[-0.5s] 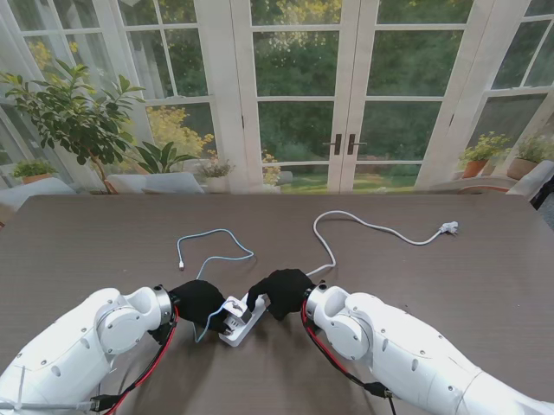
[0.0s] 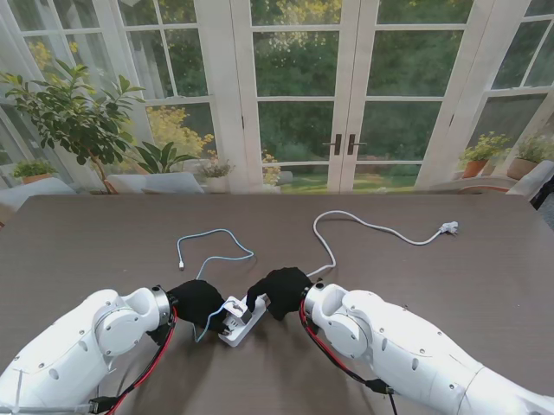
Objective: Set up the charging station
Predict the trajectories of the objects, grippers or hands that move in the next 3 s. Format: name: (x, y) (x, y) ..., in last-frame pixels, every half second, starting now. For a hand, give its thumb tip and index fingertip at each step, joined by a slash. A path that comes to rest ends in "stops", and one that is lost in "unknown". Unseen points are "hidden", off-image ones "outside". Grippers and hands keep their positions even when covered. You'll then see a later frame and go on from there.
left hand: (229, 331)/(226, 314) (221, 328)/(222, 311) (214, 324)/(218, 309) (210, 315)/(210, 302) (205, 296)/(204, 283) (201, 274)/(197, 258) (204, 267)/(199, 250)
right hand: (268, 307)/(251, 310) (266, 311)/(252, 310) (265, 312)/(253, 307) (265, 299)/(258, 290) (270, 284)/(266, 272) (281, 274)/(279, 259) (302, 271)/(299, 254)

